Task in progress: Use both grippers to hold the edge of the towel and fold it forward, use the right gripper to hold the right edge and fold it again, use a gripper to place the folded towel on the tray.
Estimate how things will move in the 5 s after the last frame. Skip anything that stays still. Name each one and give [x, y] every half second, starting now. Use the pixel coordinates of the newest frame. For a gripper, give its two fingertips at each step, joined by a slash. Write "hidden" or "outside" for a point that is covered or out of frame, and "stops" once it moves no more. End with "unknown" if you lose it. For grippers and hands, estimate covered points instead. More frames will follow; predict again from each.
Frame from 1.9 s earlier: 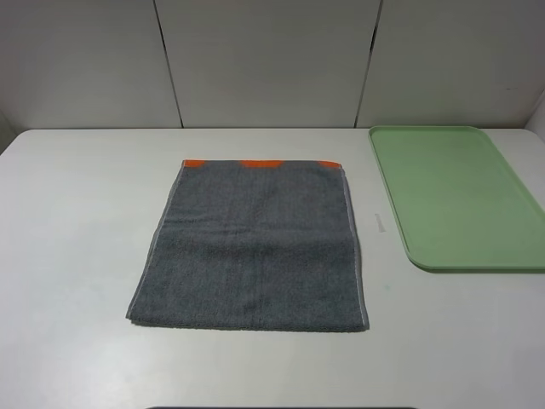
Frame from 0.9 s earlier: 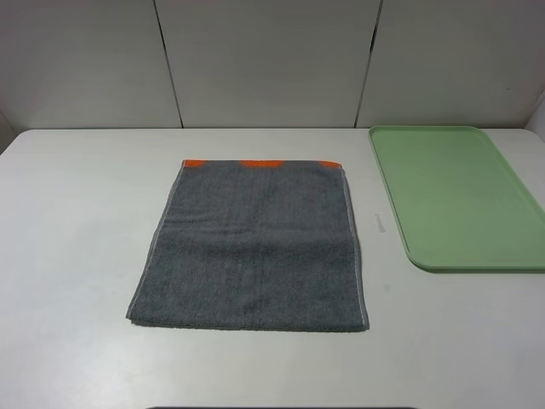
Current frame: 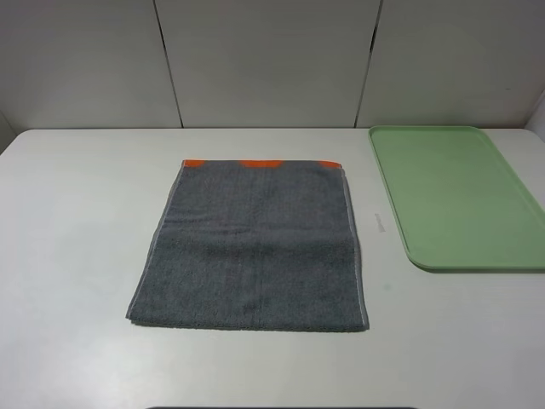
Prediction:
left gripper: outside outside outside [70, 373]/[97, 279] [108, 371]/[133, 285] [138, 367]/[161, 288] [140, 354]/[157, 281] [144, 347]/[157, 278] [149, 348]/[161, 282] [154, 350]/[165, 285] [153, 336]/[160, 297]
right gripper: outside outside outside [370, 346]/[375, 264] [358, 351]/[357, 276] [348, 356]/[342, 287] [342, 360]/[337, 292] [338, 363]/[334, 296] [337, 364]/[334, 298] [336, 364]/[333, 300] [335, 350]/[333, 311]

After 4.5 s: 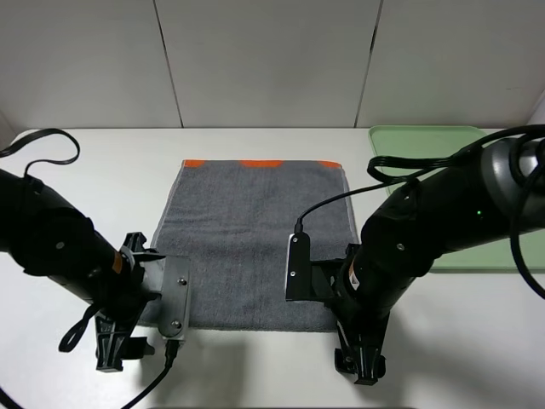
gray towel with orange pattern: [253, 245] [254, 248] [255, 251] [255, 251] [255, 251] [255, 253] [250, 261] [241, 275] [239, 289] [230, 281] [221, 278]
left gripper: [154, 350]/[165, 285] [153, 336]/[161, 296] [153, 322]/[156, 308] [152, 319]/[155, 311] [153, 318]/[156, 310] [141, 313]/[143, 305] [112, 315]/[115, 307] [88, 325]/[91, 317] [78, 338]/[81, 329] [82, 306]/[85, 297] [94, 274]/[97, 267]
right gripper: [336, 365]/[333, 299] [335, 351]/[333, 311] [333, 337]/[332, 323] [331, 329]/[330, 321] [331, 328]/[330, 320] [341, 331]/[340, 323] [349, 335]/[348, 326] [356, 341]/[356, 333] [364, 348]/[364, 339] [355, 283]/[355, 275] [336, 257]/[336, 249]

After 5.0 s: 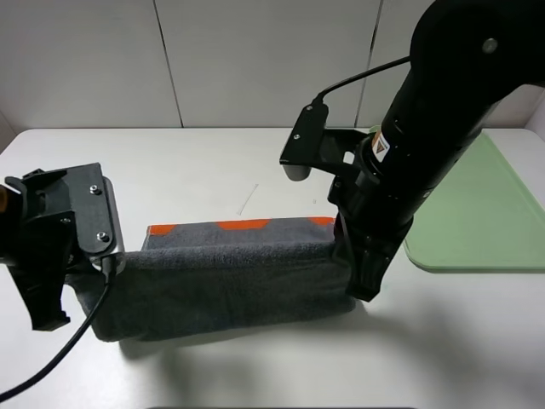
gray towel with orange pattern: [221, 278] [225, 274] [228, 266] stops
left gripper: [95, 272]/[98, 264] [116, 246]/[119, 239] [132, 222]/[135, 216] [135, 229]/[142, 202] [129, 239]/[141, 193] [117, 235]/[126, 184] [83, 224]/[84, 185] [32, 208]/[17, 198] outside outside outside
right gripper: [335, 255]/[335, 247] [329, 245]/[329, 238] [328, 232]/[328, 226] [333, 235]/[333, 204] [334, 242]/[338, 190] [329, 244]/[341, 192] [322, 251]/[344, 197] [314, 261]/[347, 205] [311, 262]/[346, 206] [307, 261]/[346, 206] [297, 257]/[348, 206]

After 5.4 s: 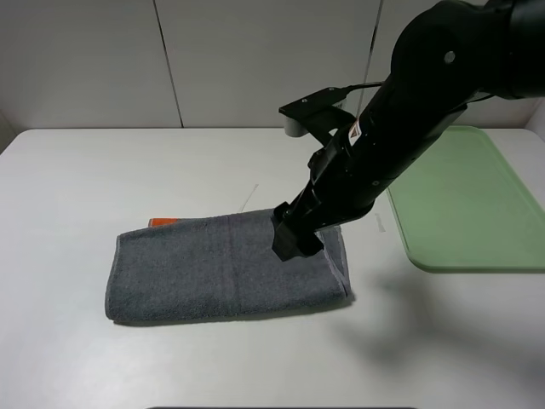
gray towel with orange pattern: [229, 267] [229, 267] [229, 267] [229, 267] [229, 267] [229, 267] [233, 266] [243, 265] [267, 264] [299, 261] [343, 233]
right gripper: [280, 258]/[352, 211] [272, 246]/[342, 216] [266, 249]/[334, 232] [275, 257]/[339, 247] [294, 254]/[353, 248] [301, 255]/[357, 248] [310, 256]/[350, 250] [323, 257]/[337, 253] [344, 246]/[351, 243] [372, 229]/[379, 225] [396, 178]/[403, 175]

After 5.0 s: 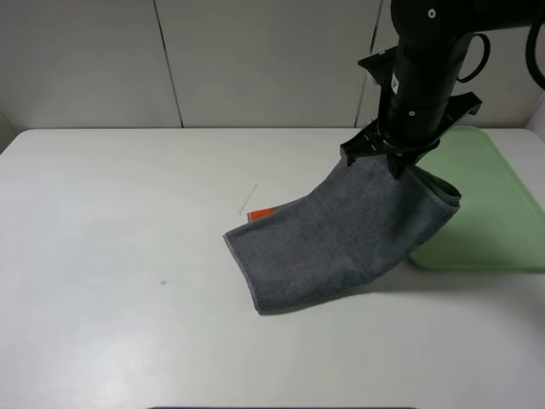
gray towel with orange pattern: [343, 233] [355, 235] [340, 240] [322, 250] [314, 253] [309, 255] [311, 254] stops
right gripper: [396, 178]/[403, 175] [397, 186]/[404, 183] [359, 204]/[366, 201] [324, 215]/[331, 212] [307, 224]/[314, 221] [280, 230]/[303, 225] [251, 228]/[315, 213] [292, 230]/[345, 200] [320, 233]/[363, 202] [322, 240]/[362, 209] [329, 238]/[352, 219]

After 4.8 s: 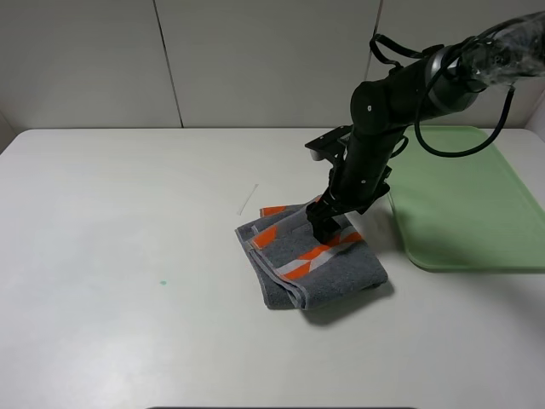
gray towel with orange pattern: [311, 254] [316, 251] [323, 243] [337, 225] [363, 209] [402, 193] [440, 178] [461, 171] [460, 175] stops
right gripper: [324, 243]/[361, 213] [334, 232]/[342, 225] [340, 221]/[347, 215] [353, 200]/[359, 194] [378, 181]/[385, 176] [418, 167]/[425, 162] [458, 153]/[465, 148] [476, 144]/[492, 137] [465, 140]/[505, 131] [460, 138]/[518, 126] [478, 136]/[537, 127]

